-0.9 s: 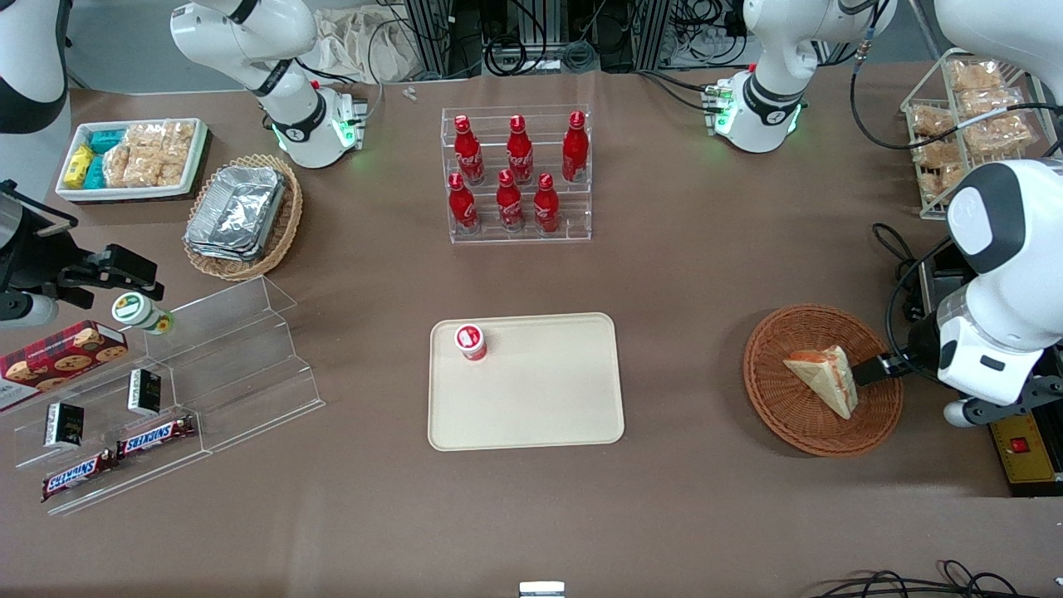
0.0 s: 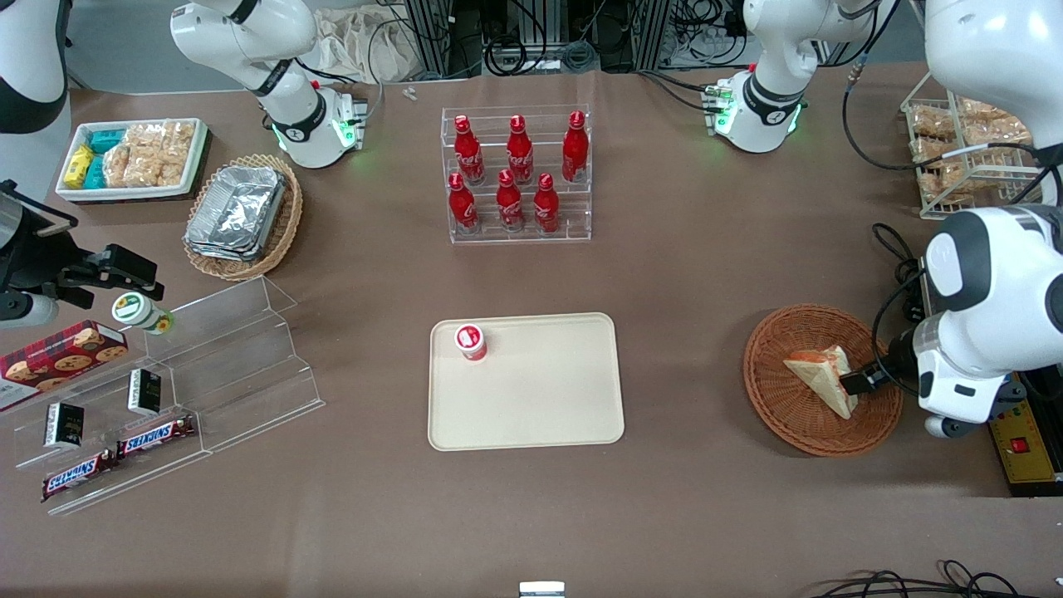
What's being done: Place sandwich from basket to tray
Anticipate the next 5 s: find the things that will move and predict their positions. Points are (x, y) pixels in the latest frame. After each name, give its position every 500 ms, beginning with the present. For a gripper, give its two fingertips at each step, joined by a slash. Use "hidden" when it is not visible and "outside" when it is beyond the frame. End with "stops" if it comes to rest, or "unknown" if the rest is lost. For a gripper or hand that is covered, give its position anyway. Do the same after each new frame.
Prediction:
triangular sandwich: (826, 377) (826, 377) (826, 377) (826, 377) (826, 377) (826, 377) (839, 377) (754, 363) hidden hidden hidden
gripper: (848, 386)/(892, 361) (845, 396)/(881, 367) (836, 394)/(869, 364) (830, 390)/(862, 361) (822, 387)/(852, 357) (824, 381)/(840, 365) (842, 378)/(851, 370) (760, 357)/(771, 353) (649, 348)/(660, 347) (596, 376)/(606, 375) (593, 371)/(600, 370)

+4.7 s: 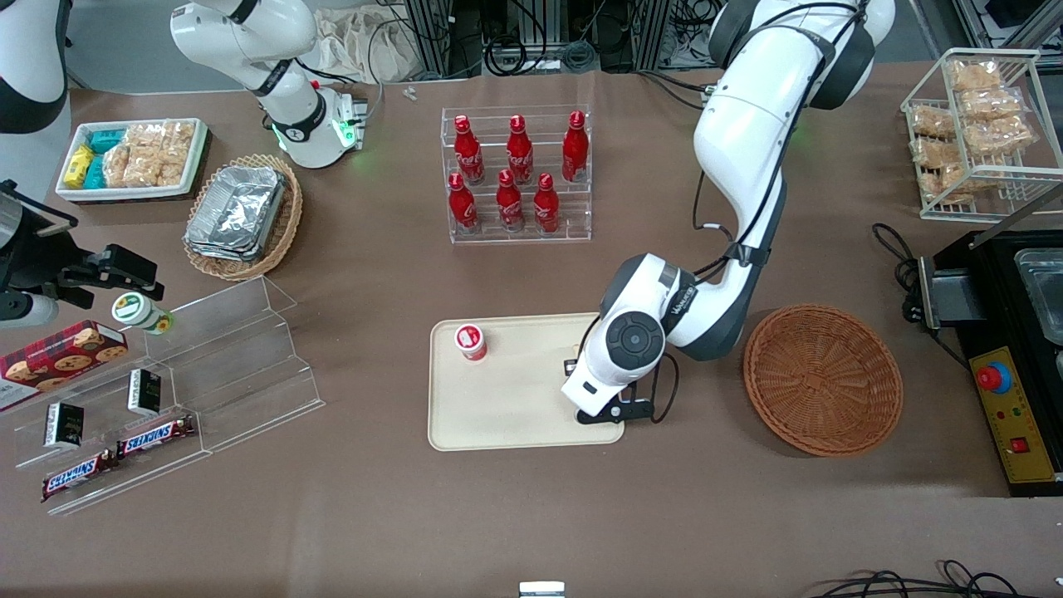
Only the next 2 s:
gripper: (592, 374)/(601, 373) (581, 370)/(599, 368) (566, 375)/(612, 369) (660, 403)/(713, 387) (800, 370)/(854, 352)

